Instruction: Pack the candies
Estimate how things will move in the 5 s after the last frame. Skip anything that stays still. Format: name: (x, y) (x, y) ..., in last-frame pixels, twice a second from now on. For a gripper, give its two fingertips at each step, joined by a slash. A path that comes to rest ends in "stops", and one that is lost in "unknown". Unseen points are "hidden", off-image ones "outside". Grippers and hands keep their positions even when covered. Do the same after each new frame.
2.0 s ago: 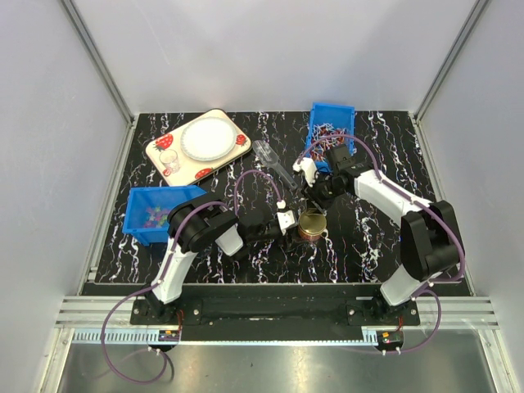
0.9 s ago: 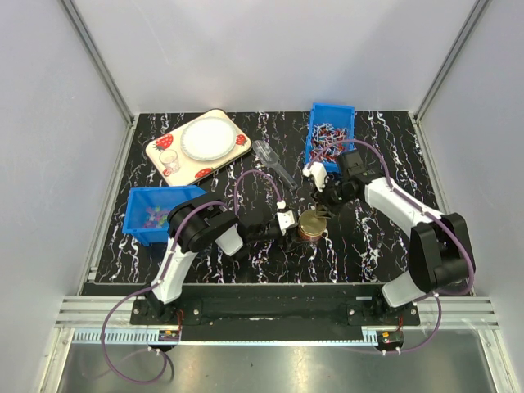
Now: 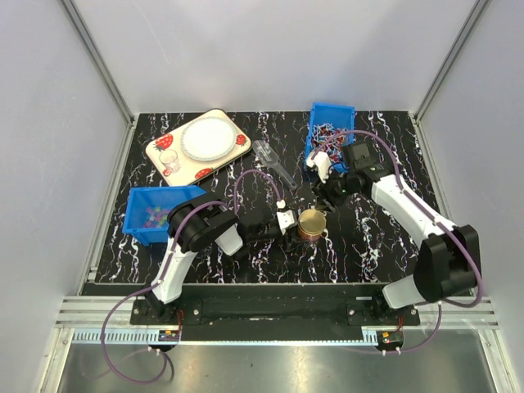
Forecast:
robot's right gripper: (316, 208)/(322, 199) (307, 213)/(311, 204) (310, 213)/(312, 209) (318, 218)/(320, 215) (321, 229)/(327, 218) (310, 223)/(315, 212) (307, 222)/(313, 208) (305, 213)/(311, 200) (309, 214)/(311, 209) (315, 217)/(317, 214) (325, 230)/(326, 227)

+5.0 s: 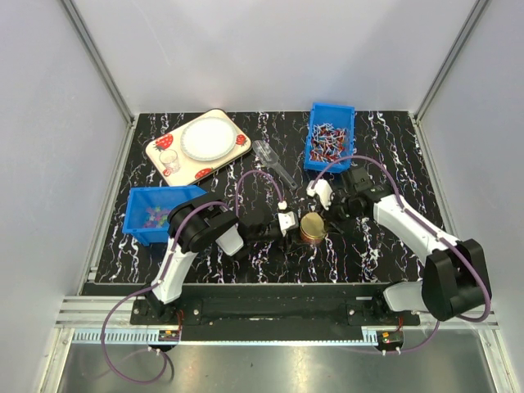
robot's right gripper: (325, 230)/(326, 227) (319, 221)/(325, 210) (307, 215)/(311, 205) (310, 213)/(311, 210) (321, 223)/(322, 220) (319, 222)/(324, 211) (314, 231)/(315, 205) (311, 233)/(310, 208) (308, 231)/(311, 210) (305, 232)/(314, 210) (307, 232)/(316, 210)

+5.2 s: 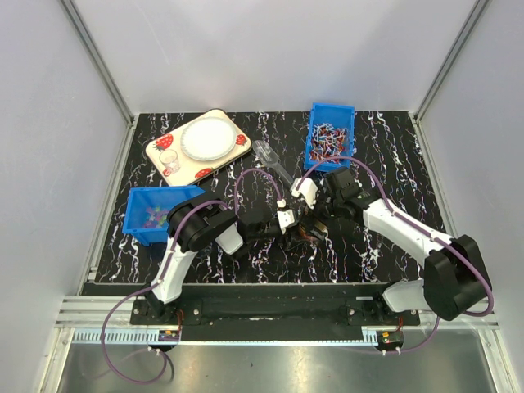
robot's right gripper: (307, 232)/(315, 210) (303, 217)/(311, 197) (305, 216)/(309, 204) (310, 213)/(311, 208) (323, 221)/(325, 216) (314, 206)/(317, 197) (308, 210)/(309, 204) (310, 214)/(311, 209) (312, 212)/(314, 205) (334, 204)/(339, 196) (340, 223)/(346, 216)

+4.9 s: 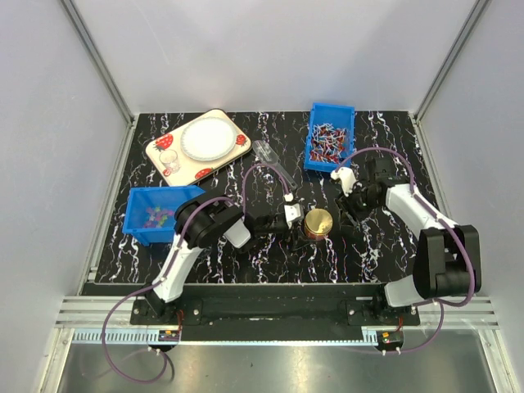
robot's right gripper: (341, 223)/(347, 215) (333, 223)/(339, 217) (331, 221)/(337, 215) (323, 197)/(329, 190) (313, 207)/(317, 202) (313, 210)/(315, 207) (320, 216)/(321, 214) (327, 223)/(329, 220) (330, 221)/(332, 218) (309, 209)/(311, 204) (307, 213)/(309, 209)

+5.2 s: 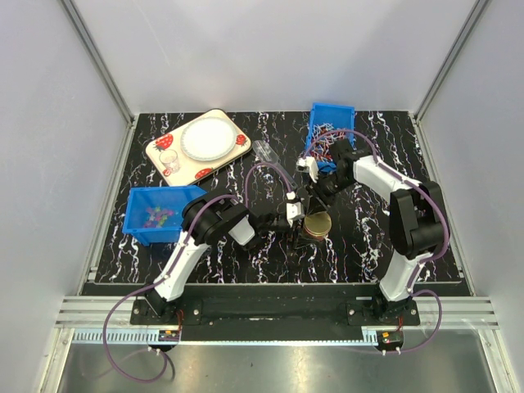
robot's right gripper: (308, 214)/(309, 210) (323, 215)/(324, 212) (330, 226)/(331, 223) (320, 204)/(322, 199) (307, 210)/(309, 206) (311, 213)/(312, 210) (326, 217)/(326, 216) (331, 232)/(332, 231) (327, 218)/(328, 216) (316, 227)/(317, 225) (309, 211)/(311, 206)

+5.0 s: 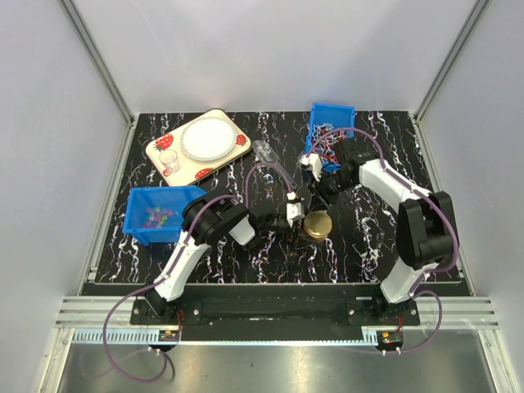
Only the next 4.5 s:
robot's right gripper: (309, 211)/(311, 206) (316, 211)/(317, 210) (324, 216)/(324, 216) (331, 226)/(331, 225) (330, 227)/(334, 211) (325, 231)/(325, 207) (321, 234)/(319, 210) (319, 231)/(318, 208) (318, 233)/(317, 210) (318, 233)/(319, 212)

